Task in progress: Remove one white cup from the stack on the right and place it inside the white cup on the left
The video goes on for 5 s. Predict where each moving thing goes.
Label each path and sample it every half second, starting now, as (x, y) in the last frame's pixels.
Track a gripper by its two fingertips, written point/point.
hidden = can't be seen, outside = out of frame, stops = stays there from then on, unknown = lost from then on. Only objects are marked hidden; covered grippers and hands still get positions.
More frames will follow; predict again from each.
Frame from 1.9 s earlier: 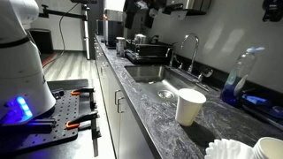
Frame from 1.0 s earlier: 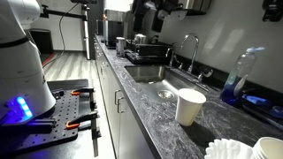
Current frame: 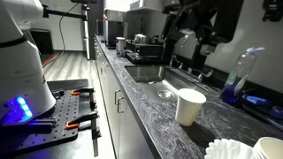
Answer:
gripper: (195, 70)/(167, 61) (194, 74)/(168, 63) (222, 96)/(188, 77) (259, 124)/(214, 95) outside/(241, 113) outside/(259, 130) outside/(258, 132) outside/(256, 131) (275, 143)/(254, 129) (271, 143)/(252, 131) (269, 145)/(254, 135)

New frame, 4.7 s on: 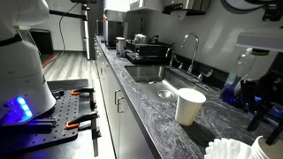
white paper cup: (268, 152) (269, 152) (270, 153) (273, 153) (275, 153) (272, 151) (267, 150) (262, 151) (270, 154) (271, 153) (272, 149)
stack of white cups: (266, 154) (267, 154) (268, 155) (270, 155) (270, 155) (267, 153) (263, 153) (258, 154) hidden hidden hidden
gripper: (270, 144)/(252, 132) (270, 146)/(256, 137) (276, 150)/(257, 138) (274, 146)/(266, 141) (274, 143)/(272, 142) (274, 135)/(272, 134) (254, 136)/(252, 135) (250, 137)/(249, 136) (270, 146)/(268, 145) (266, 142)/(264, 141) (272, 132)/(270, 131)

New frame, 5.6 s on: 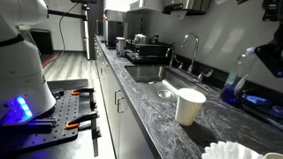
white paper cup: hidden hidden (279, 91) (256, 75) (234, 67) (225, 67) (224, 68) (214, 68) (203, 70) (198, 76) (194, 81)
gripper: outside outside (279, 55)/(276, 55) (241, 46)/(240, 46) (219, 46)/(218, 46) (210, 47)/(209, 47) (210, 48)/(209, 48) (205, 48)/(204, 48) (193, 53)/(192, 53) (190, 58)/(189, 58) (186, 65)/(185, 64)

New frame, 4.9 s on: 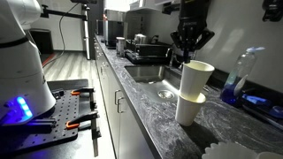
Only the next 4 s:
white paper cup: (195, 80) (193, 83) (193, 87) (190, 93) (189, 98) (188, 102) (188, 103) stops
gripper: (187, 63)/(186, 63) (185, 67)/(184, 67) (185, 71)/(184, 71) (182, 76)/(181, 76) (183, 82)/(183, 81) (182, 86)/(182, 85) (181, 87)/(180, 87) (184, 88)/(177, 86) (195, 83)/(175, 76)

